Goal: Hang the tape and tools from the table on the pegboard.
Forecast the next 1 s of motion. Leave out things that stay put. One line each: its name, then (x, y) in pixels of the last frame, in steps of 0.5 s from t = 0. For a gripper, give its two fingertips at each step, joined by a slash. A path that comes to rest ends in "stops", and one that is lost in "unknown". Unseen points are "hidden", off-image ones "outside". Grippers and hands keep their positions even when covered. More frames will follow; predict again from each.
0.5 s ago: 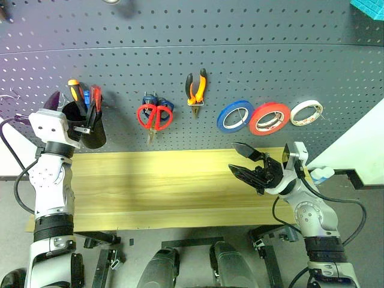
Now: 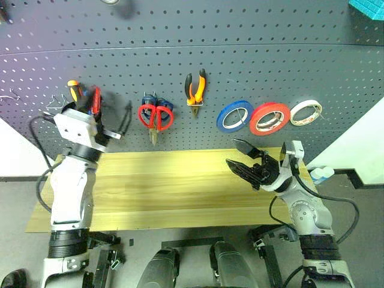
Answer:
left gripper: (95, 85)/(130, 101) (139, 137)/(163, 149) (130, 172)/(152, 179)
right gripper: (226, 159)/(233, 139) (229, 150)/(247, 140) (248, 172)/(273, 169)

